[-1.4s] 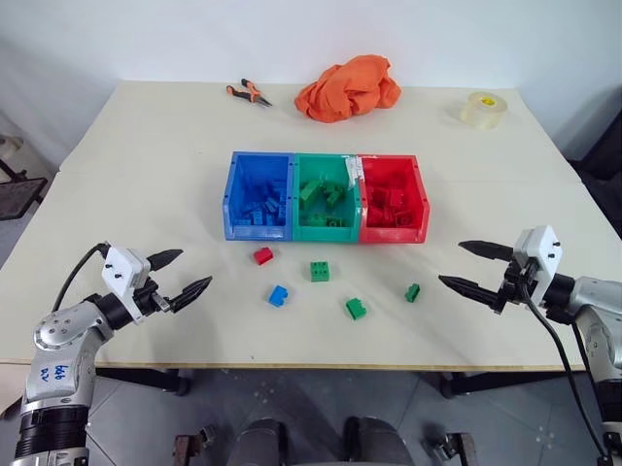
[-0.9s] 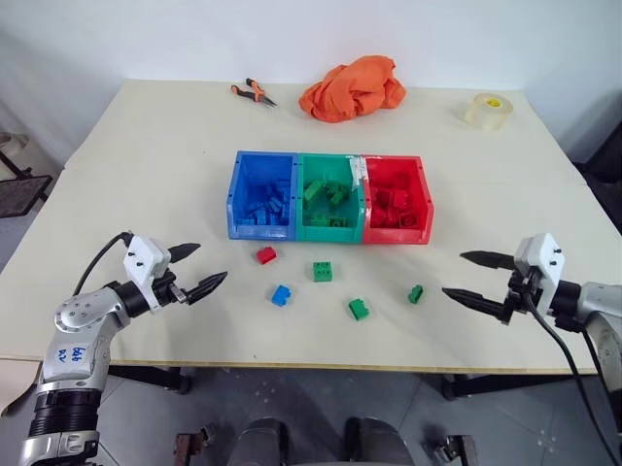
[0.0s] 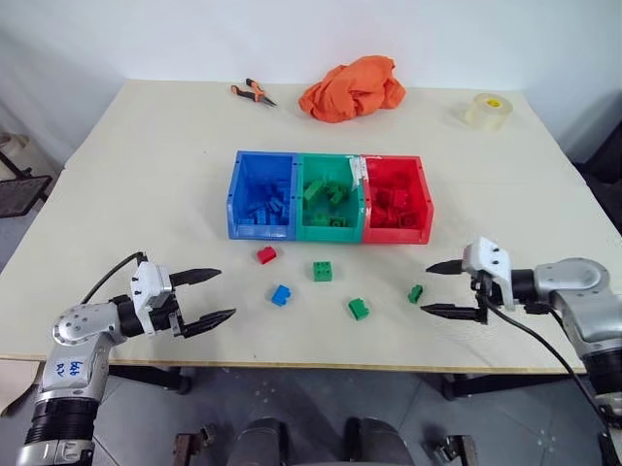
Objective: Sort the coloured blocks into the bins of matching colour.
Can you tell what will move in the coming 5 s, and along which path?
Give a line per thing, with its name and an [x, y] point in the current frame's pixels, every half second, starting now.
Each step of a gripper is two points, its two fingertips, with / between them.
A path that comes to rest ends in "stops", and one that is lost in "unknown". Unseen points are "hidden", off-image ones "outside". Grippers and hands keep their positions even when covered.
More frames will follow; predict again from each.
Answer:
small green block: [415, 293] [393, 249] [371, 204] [341, 182] [326, 206] [323, 211] [323, 211] [322, 211] stops
green block: [359, 309] [356, 308] [354, 308] [353, 308] [354, 308] [355, 308] [356, 308] [342, 271] [326, 225] [317, 197] [315, 197]
left gripper: [222, 272]/[236, 310] [220, 269]/[237, 307] [219, 267]/[237, 305] [223, 262]/[241, 302] [224, 263]/[243, 302] [220, 261]/[237, 300] [224, 266]/[241, 307] [224, 265]/[242, 306] [223, 261]/[241, 302] stops
right gripper: [426, 270]/[420, 307] [399, 231]/[391, 260] [373, 193]/[363, 214] [350, 175]/[340, 198] [382, 231]/[374, 268] [399, 271]/[394, 313] [357, 288]/[356, 323] [340, 247]/[336, 283] [332, 192]/[323, 232] [359, 211]/[351, 253] [373, 251]/[368, 291]

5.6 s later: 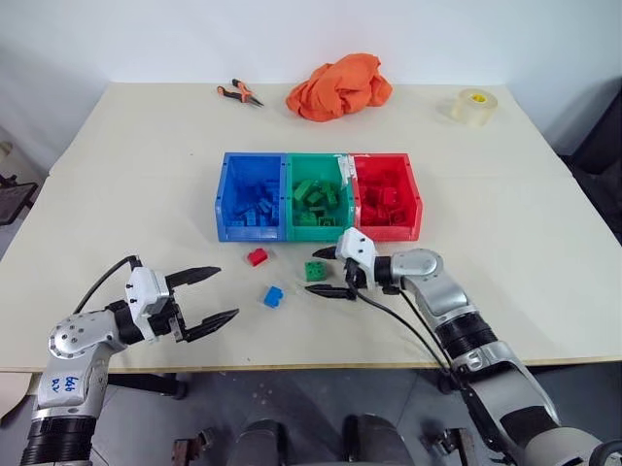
green block: [314, 197] [313, 197] [312, 197] [311, 195] [317, 195] [322, 195] [329, 196] stops
square green block: [315, 271] [318, 236] [320, 201] [317, 201] [322, 201] [328, 201] stops
blue block: [273, 296] [273, 297] [272, 297] [271, 297] [275, 296] [280, 295] [283, 284] [272, 240] [266, 222] [260, 203] [256, 196]
red block: [258, 256] [257, 257] [257, 257] [255, 257] [259, 256] [265, 255] [271, 254] hidden hidden [267, 254] [266, 254]
left gripper: [222, 269]/[239, 310] [222, 264]/[240, 304] [222, 259]/[242, 299] [211, 270]/[231, 308] [180, 291]/[204, 331] [258, 283]/[282, 315] [281, 267]/[299, 289] [266, 240]/[283, 254] [237, 258]/[255, 282] [207, 277]/[228, 309] [217, 272]/[239, 306]
right gripper: [312, 254]/[304, 287] [317, 212]/[304, 246] [323, 169]/[303, 205] [362, 243]/[363, 286] [392, 252]/[397, 296] [386, 249]/[391, 294] [385, 253]/[389, 299] [389, 248]/[390, 293] [388, 246]/[388, 291] stops

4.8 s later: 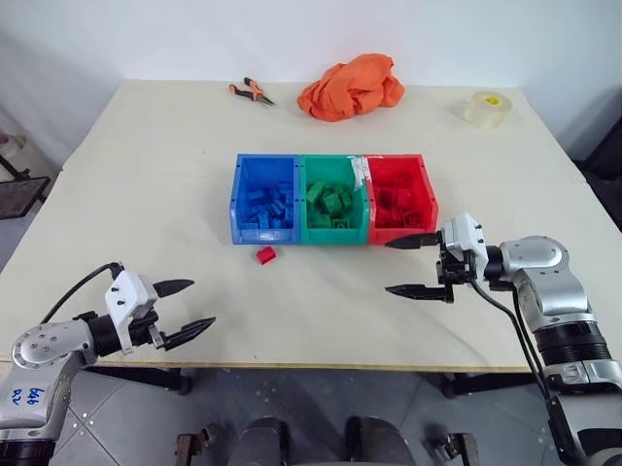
red block: [265, 254] [266, 254] [279, 249] [290, 252] [302, 258] [303, 258] [303, 258] [303, 257] [337, 241] [388, 213] [407, 202]
left gripper: [194, 282]/[216, 317] [251, 258]/[274, 288] [269, 246]/[294, 274] [281, 249]/[304, 278] [282, 255]/[303, 289] [263, 243]/[288, 270] [281, 246]/[300, 266] [298, 249]/[312, 263] [330, 221]/[348, 241] [372, 173]/[398, 203] [371, 164]/[399, 200]
right gripper: [385, 245]/[385, 288] [385, 247]/[384, 290] [389, 251]/[388, 295] [389, 249]/[388, 293] [389, 249]/[388, 292] [387, 240]/[383, 283] [391, 242]/[386, 285] [395, 243]/[389, 286] [422, 236]/[407, 277] [451, 231]/[427, 268] [462, 224]/[434, 260]

